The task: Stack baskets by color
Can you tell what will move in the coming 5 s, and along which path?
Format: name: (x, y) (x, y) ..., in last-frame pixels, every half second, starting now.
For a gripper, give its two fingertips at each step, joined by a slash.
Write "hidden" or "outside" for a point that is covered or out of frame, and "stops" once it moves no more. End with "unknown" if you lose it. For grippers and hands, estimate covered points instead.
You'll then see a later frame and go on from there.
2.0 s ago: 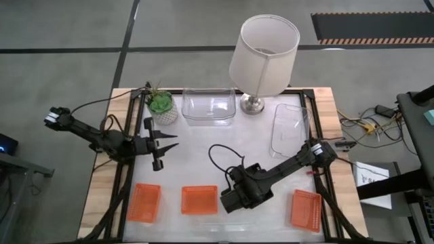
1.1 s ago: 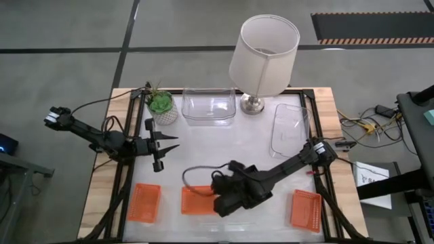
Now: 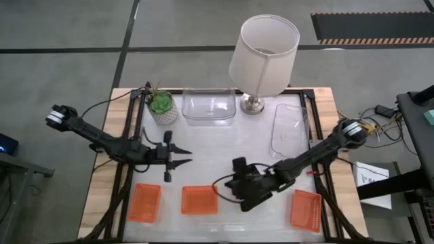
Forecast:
orange plastic basket: (199, 200) (199, 200) (199, 200) (199, 200) (199, 200) (199, 201) (198, 202) (200, 204) (169, 206) (149, 197) (140, 200)
robot's left gripper: (192, 153)/(191, 158) (204, 174)/(204, 179) (203, 183)/(203, 190) (205, 174)/(205, 182) (207, 186)/(206, 194) (206, 186)/(205, 193) (205, 191)/(205, 192) (205, 191)/(205, 191) (170, 194)/(170, 194) (144, 184)/(144, 184) (141, 185)/(143, 186)
robot's right gripper: (225, 185)/(225, 184) (235, 168)/(235, 168) (241, 160)/(241, 160) (245, 160)/(245, 160) stops

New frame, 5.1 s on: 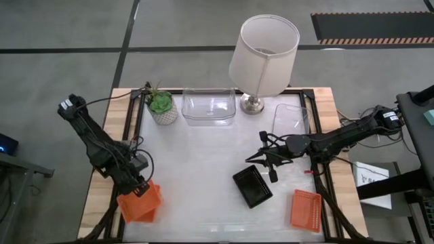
robot's left gripper: (141, 184)/(142, 187) (139, 188)/(141, 191) (147, 216)/(147, 217) (142, 216)/(143, 219) (142, 214)/(144, 219) (144, 212)/(145, 216) (146, 214)/(146, 214) (148, 207)/(148, 207) (150, 206)/(150, 206) (148, 204)/(153, 206) (149, 203)/(149, 203)

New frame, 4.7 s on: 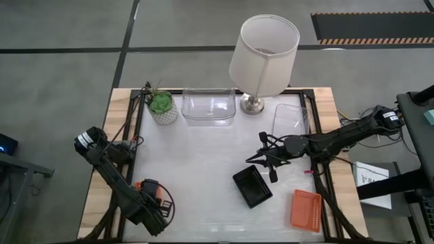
robot's left gripper: (148, 204)/(153, 206) (148, 202)/(148, 202) (150, 203)/(153, 204) (176, 193)/(180, 198) (205, 193)/(204, 194) (199, 165)/(199, 165) (191, 154)/(191, 154) stops
robot's right gripper: (246, 161)/(246, 161) (246, 161)/(246, 161) (246, 161)/(246, 161) (246, 161)/(246, 161) (246, 162)/(246, 162) (249, 170)/(249, 170) (248, 174)/(248, 173) (262, 188)/(262, 188) (295, 215)/(295, 215) (298, 215)/(301, 214) (292, 212)/(300, 209)

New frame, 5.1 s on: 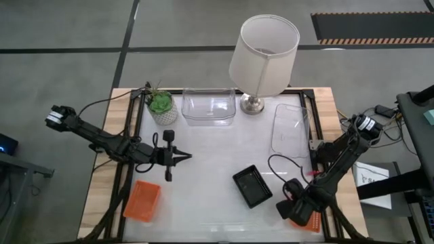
orange plastic basket: (305, 210) (305, 205) (306, 200) (293, 181) (259, 160) (235, 155) (231, 171) (231, 172) (231, 173) (229, 169) (227, 168)
robot's left gripper: (192, 155)/(192, 155) (192, 155)/(192, 155) (193, 156)/(193, 156) (195, 164)/(195, 167) (209, 168)/(207, 177) (225, 173)/(224, 182) (226, 180)/(222, 187) (226, 176)/(222, 183) (229, 177)/(226, 182) (226, 182)/(226, 182) (225, 186)/(225, 186)
robot's right gripper: (290, 210)/(297, 207) (291, 202)/(292, 202) (295, 205)/(295, 205) (290, 189)/(291, 188) (254, 171)/(254, 171) (239, 165)/(239, 165) (239, 179)/(239, 179) (236, 180)/(236, 180) (235, 180)/(235, 180) (234, 182)/(232, 176) (235, 183)/(231, 173)

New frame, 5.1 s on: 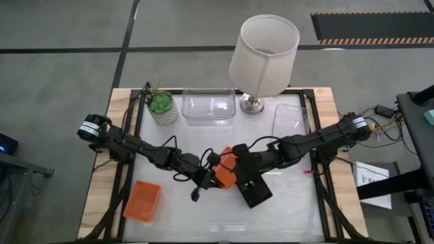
orange plastic basket: (227, 168) (210, 170) (178, 182) (147, 195) (140, 199) stops
robot's left gripper: (224, 187)/(224, 187) (210, 191)/(210, 191) (175, 206)/(175, 206) (149, 213)/(149, 213) (148, 213)/(148, 213) (145, 209)/(145, 214) (148, 208)/(149, 214) (143, 200)/(148, 202) (146, 196)/(151, 198) (148, 198)/(149, 198) (149, 203)/(149, 203)

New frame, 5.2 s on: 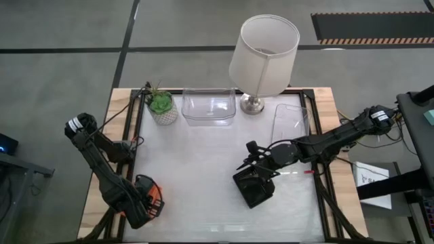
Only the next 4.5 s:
clear plastic container: (290, 131) (290, 131) (290, 131) (290, 131) (290, 131) (290, 131) (290, 131) (290, 131) (287, 131) (277, 131)
robot's left gripper: (148, 205)/(148, 205) (149, 202)/(153, 204) (176, 196)/(178, 203) (198, 197)/(197, 202) (202, 156)/(203, 159) (199, 137)/(200, 140) (199, 136)/(200, 139) (199, 136)/(200, 139) (199, 137)/(199, 140) (200, 143)/(200, 147)
robot's right gripper: (240, 179)/(237, 170) (240, 179)/(237, 170) (241, 179)/(237, 170) (241, 180)/(238, 171) (254, 161)/(256, 155) (277, 150)/(278, 142) (283, 155)/(285, 147) (284, 157)/(285, 150) (280, 157)/(280, 155) (258, 150)/(258, 150)

